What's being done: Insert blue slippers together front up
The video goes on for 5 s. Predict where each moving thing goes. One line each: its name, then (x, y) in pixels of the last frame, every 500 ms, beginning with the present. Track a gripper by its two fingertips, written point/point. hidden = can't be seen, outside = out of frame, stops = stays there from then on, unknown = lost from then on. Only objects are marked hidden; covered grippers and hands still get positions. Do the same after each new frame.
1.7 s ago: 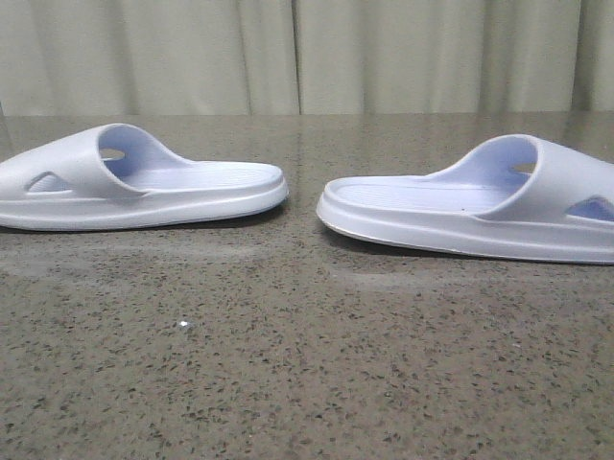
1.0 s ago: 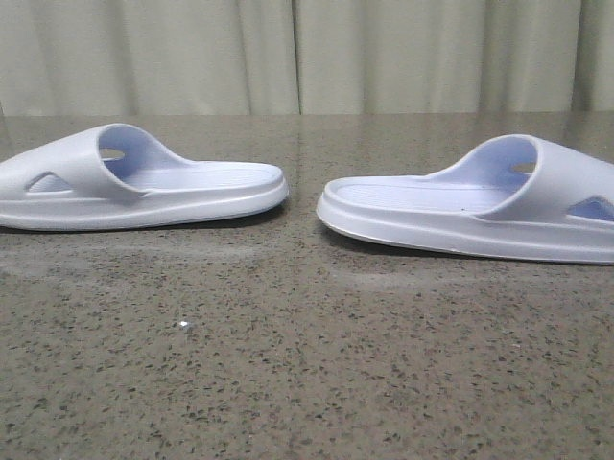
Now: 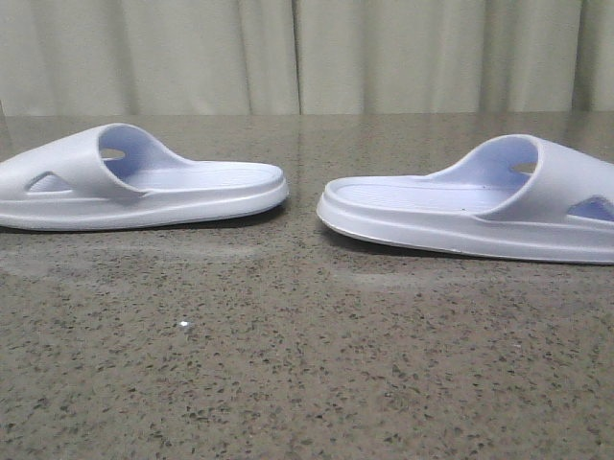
light blue slipper: (132, 187) (132, 187) (132, 187) (132, 187) (132, 187) (132, 187) (132, 187) (132, 187) (132, 187) (137, 186) (148, 180)
left gripper: outside outside outside outside outside outside outside outside outside (37, 141)/(0, 201) (29, 163)/(8, 208)

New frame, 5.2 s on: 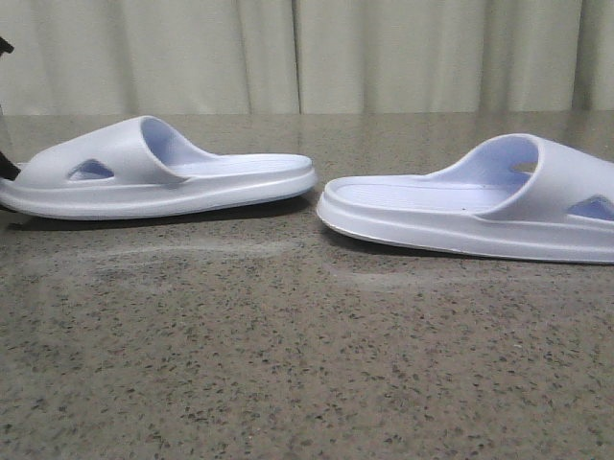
light blue slipper: (153, 177) (153, 161) (163, 19) (215, 6) (230, 2) (235, 1) hidden hidden hidden hidden hidden
light blue slipper: (494, 207) (494, 207) (494, 207) (494, 207) (494, 207) (494, 207) (494, 207) (495, 199) (497, 178) (499, 161) hidden
left gripper: (18, 175)/(13, 210) (21, 141)/(13, 174) outside outside outside outside outside outside outside outside outside

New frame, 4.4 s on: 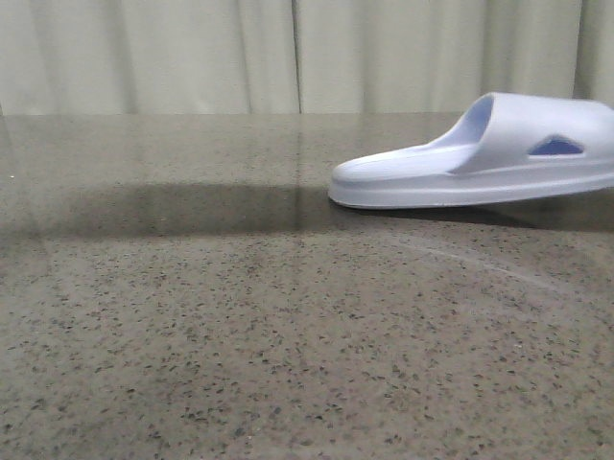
light blue slipper: hidden hidden hidden (251, 8) (272, 20) (305, 25) (410, 7) (418, 5) (388, 8) (378, 11) (369, 14)

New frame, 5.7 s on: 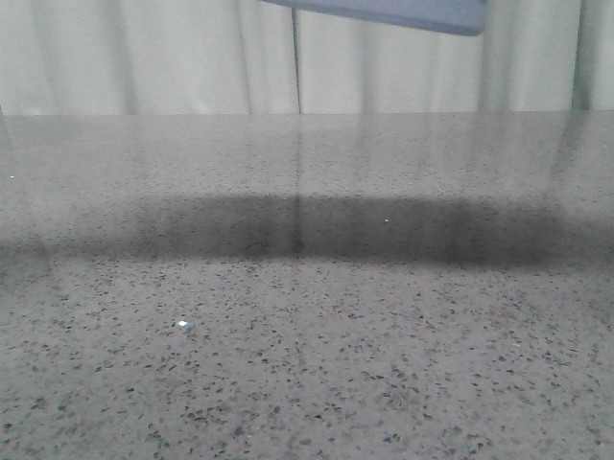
light blue slipper: (389, 11) (225, 84) (230, 125) (235, 165) (230, 182) (230, 195) stops
light blue slipper: hidden (393, 56) (380, 92) (367, 128) (367, 148) (357, 149) stops
left gripper: outside (88, 5)/(65, 39) (101, 59)/(76, 92) (113, 114)/(87, 144) (110, 127)/(71, 169) (67, 139)/(40, 174) (13, 77)/(0, 110) outside outside outside outside

